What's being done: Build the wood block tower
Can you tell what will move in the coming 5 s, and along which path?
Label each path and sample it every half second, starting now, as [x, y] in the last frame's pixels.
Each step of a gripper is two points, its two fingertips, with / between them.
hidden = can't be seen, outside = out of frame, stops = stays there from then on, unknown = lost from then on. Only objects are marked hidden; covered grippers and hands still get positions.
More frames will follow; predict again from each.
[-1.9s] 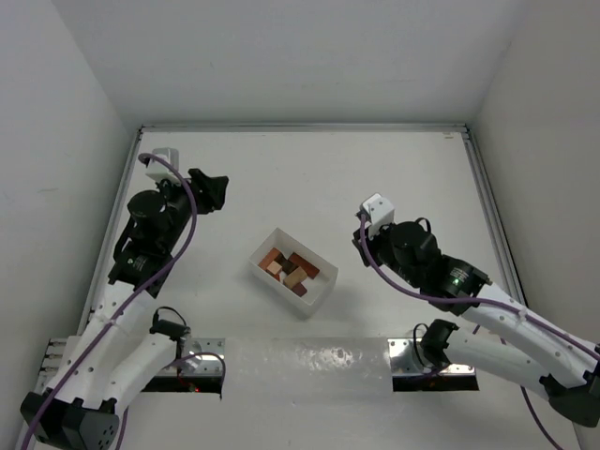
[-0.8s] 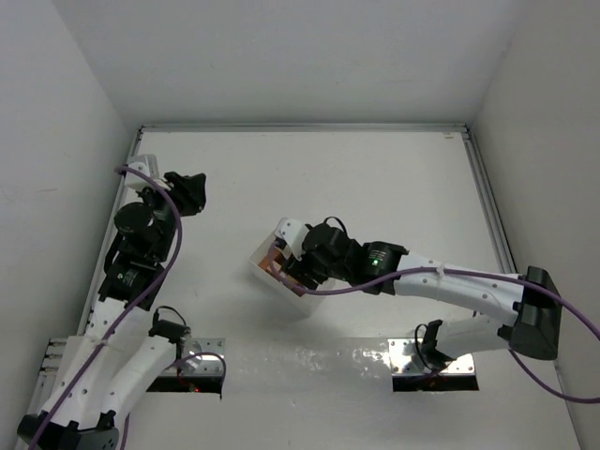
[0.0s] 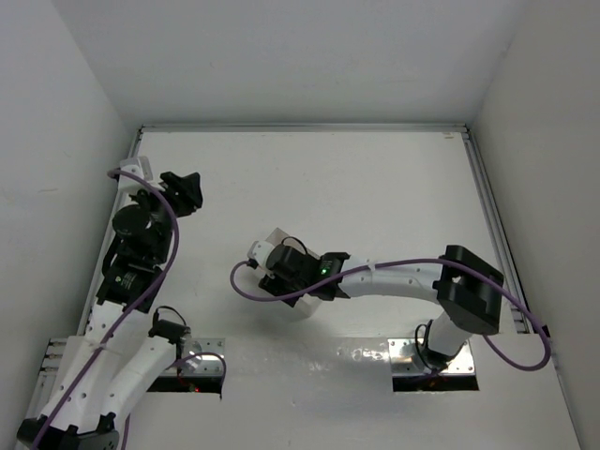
white plastic bin: [293, 270] [293, 269] [296, 267] [299, 265] [302, 263] [302, 258] [294, 247] [287, 235] [278, 219] [274, 219] [265, 221]
long orange-brown block: hidden hidden hidden [276, 254] [281, 248] [286, 239] hidden hidden hidden hidden hidden
robot's left gripper: [178, 176]/[193, 173] [179, 176]/[193, 173] [180, 176]/[194, 173] [180, 176]/[194, 173] [181, 176]/[195, 173] [182, 176]/[196, 173] [183, 176]/[196, 173] [185, 177]/[199, 174] [185, 180]/[198, 177] [180, 185]/[193, 182] [175, 192]/[189, 189]
robot's right gripper: [282, 292]/[290, 275] [286, 288]/[290, 282] [288, 284]/[288, 284] [294, 281]/[294, 281] [292, 276]/[292, 276] [290, 268]/[290, 268] [284, 253]/[284, 253] [281, 232]/[281, 232] [278, 209]/[278, 209] [275, 202]/[275, 202] [263, 203]/[263, 203]

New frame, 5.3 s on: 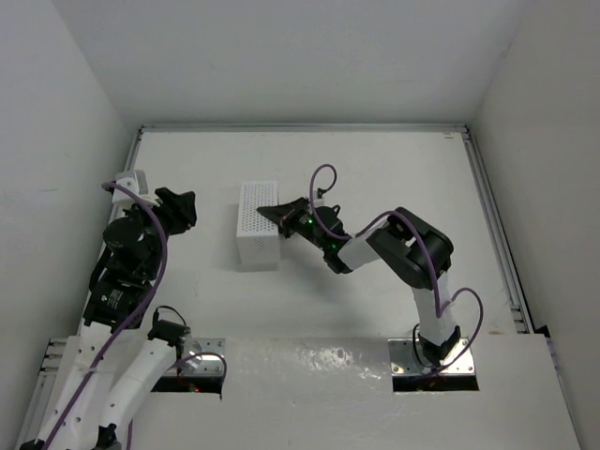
white plastic bin: [258, 223] [249, 202] [244, 208] [246, 190] [334, 183] [406, 185] [415, 178] stops
robot's left gripper: [175, 194]/[190, 191] [167, 198]/[192, 192] [161, 202]/[189, 195] [163, 195]/[181, 191] [180, 198]/[181, 197] [177, 207]/[190, 206] [181, 205]/[195, 205] [187, 205]/[188, 204] stops
robot's right gripper: [261, 207]/[261, 207] [252, 192]/[252, 192] [245, 198]/[245, 198] [243, 189]/[243, 189] [355, 166]/[355, 166] [398, 182]/[398, 182] [389, 181]/[407, 179] [383, 171]/[383, 171] [317, 238]/[317, 238] [281, 242]/[292, 231] [259, 235]/[275, 222]

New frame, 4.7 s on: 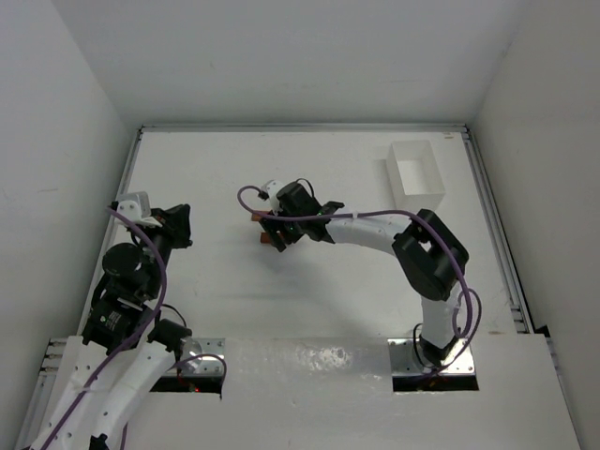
long reddish-brown block: [276, 238] [277, 239] [279, 239] [285, 256] [284, 258] [291, 263] [295, 265] stops
robot's right gripper: [273, 241]/[289, 228] [258, 235]/[274, 222] [265, 238]/[276, 229] [280, 259]/[290, 250] [279, 258]/[284, 250] [289, 266]/[291, 260] [301, 264]/[301, 264] [299, 283]/[299, 283] [308, 266]/[308, 266] [290, 254]/[290, 254] [251, 215]/[265, 203]

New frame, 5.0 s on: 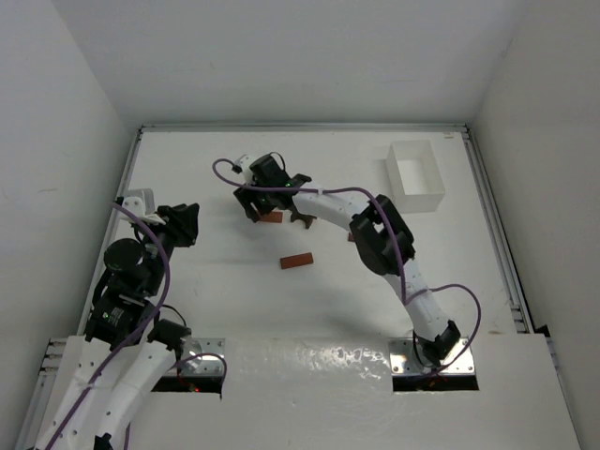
long reddish-brown block: [296, 261] [296, 261] [296, 261] [296, 261] [296, 261] [296, 262] [296, 260] [290, 254] [280, 247] [275, 246] [272, 243]
long orange-brown block: [267, 217] [275, 222] [295, 238] [322, 244] [328, 244] stops
robot's right gripper: [249, 213]/[264, 201] [256, 217]/[265, 209] [283, 239]/[288, 233] [304, 239]/[309, 233] [301, 237]/[315, 221] [294, 274]/[301, 254] [297, 264]/[301, 251] [292, 255]/[295, 248] [280, 242]/[284, 237] [279, 250]/[284, 246] [264, 246]/[282, 237]

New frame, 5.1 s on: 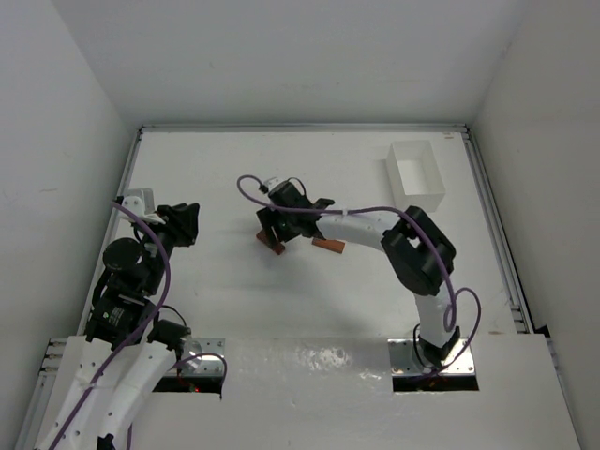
dark brown arch block: hidden [307, 220] [307, 220] [310, 222] [311, 227] [305, 232] [306, 233] [306, 233] [304, 240] [301, 251] [301, 258]
robot's left gripper: [189, 202]/[196, 202] [189, 202]/[196, 202] [189, 202]/[196, 202] [194, 201]/[202, 201] [252, 236]/[264, 233] [281, 234]/[295, 231] [287, 227]/[297, 224] [291, 226]/[295, 225] [286, 224]/[291, 223] [283, 236]/[287, 238] [291, 247]/[295, 250]
robot's right gripper: [271, 237]/[286, 230] [295, 194]/[303, 192] [311, 219]/[324, 215] [313, 218]/[314, 217] [320, 219]/[321, 218] [312, 231]/[313, 231] [307, 231]/[308, 231] [307, 232]/[308, 232] [298, 245]/[309, 237] [304, 257]/[307, 237] [298, 257]/[295, 241]

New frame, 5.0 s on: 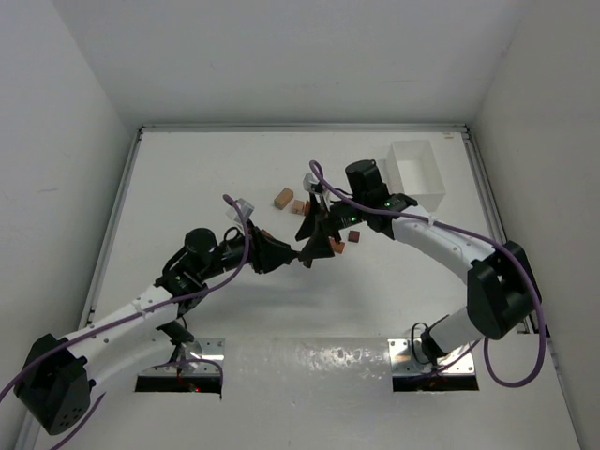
dark brown arch block: [301, 258] [301, 258] [300, 258] [297, 252] [305, 254] [297, 243] [299, 242] stops
robot's left gripper: [291, 247]/[294, 250] [291, 247]/[295, 251] [291, 246]/[295, 250] [250, 214]/[265, 217] [206, 202]/[223, 203] [201, 205]/[219, 206] [202, 204]/[221, 206] [208, 204]/[208, 204] [203, 204]/[203, 204] stops
robot's right gripper: [298, 256]/[295, 239] [298, 261]/[295, 250] [298, 264]/[297, 259] [299, 257]/[301, 251] [308, 259]/[312, 253] [298, 245]/[302, 239] [303, 248]/[313, 228] [313, 249]/[313, 249] [305, 252]/[305, 252] [306, 246]/[306, 246] [314, 230]/[317, 229]

